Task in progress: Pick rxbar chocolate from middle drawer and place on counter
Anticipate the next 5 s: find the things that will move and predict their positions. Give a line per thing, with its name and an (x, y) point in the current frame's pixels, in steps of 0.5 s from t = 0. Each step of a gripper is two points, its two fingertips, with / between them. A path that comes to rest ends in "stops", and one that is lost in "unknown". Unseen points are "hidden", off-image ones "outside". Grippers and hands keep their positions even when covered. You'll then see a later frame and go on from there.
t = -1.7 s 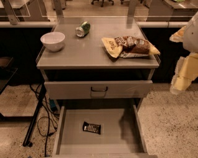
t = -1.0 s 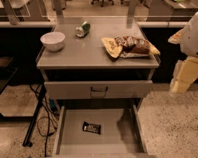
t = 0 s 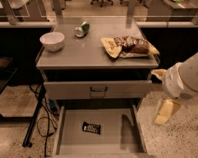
robot gripper with yellow fingers: (152, 72)/(156, 123) (147, 76)/(149, 124) (133, 84)/(132, 130) (118, 94)/(115, 137) (111, 101)/(104, 139) (111, 102)/(101, 139) (110, 102)/(100, 138) (109, 103)/(99, 137) (108, 105)/(99, 137) (107, 108)/(97, 139) (105, 109)/(96, 140)

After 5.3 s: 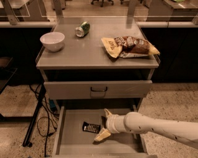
black rxbar chocolate bar: (92, 128) (92, 128) (92, 128) (92, 128) (92, 128) (91, 131) (92, 128) (92, 127) (93, 123) (94, 119) (95, 115)
gray middle drawer: (100, 136) (100, 136) (100, 136) (100, 136) (100, 136) (100, 133) (100, 129) stops
robot gripper with yellow fingers: (105, 109)/(96, 140) (102, 111)/(93, 142) (99, 114)/(91, 143) (96, 116)/(90, 143) (93, 118)/(89, 140) (90, 125)/(88, 137) (91, 123)/(88, 132) (91, 121)/(88, 131) (91, 117)/(89, 127) (92, 113)/(91, 123) (92, 110)/(92, 120)

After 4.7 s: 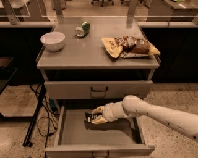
black rxbar chocolate bar: (95, 118) (95, 114) (95, 111) (95, 106) (93, 97) (90, 87) (86, 75) (83, 65) (80, 59) (77, 54) (74, 49)
robot gripper with yellow fingers: (92, 112)/(92, 122) (93, 108)/(92, 119) (93, 105)/(93, 116) (92, 99)/(93, 112) (90, 89)/(91, 103) (87, 79)/(89, 93) (83, 68)/(86, 82) (79, 58)/(83, 72) (75, 52)/(80, 66) (71, 48)/(76, 60) (67, 44)/(73, 55)

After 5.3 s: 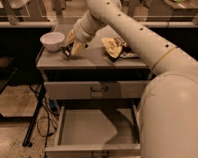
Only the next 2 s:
black rxbar chocolate bar: (73, 48) (77, 51) (77, 51) (78, 51) (79, 53)
robot gripper with yellow fingers: (66, 43)/(72, 54) (70, 46)/(75, 57) (71, 46)/(76, 57) (70, 43)/(76, 57) (69, 34)/(79, 61)

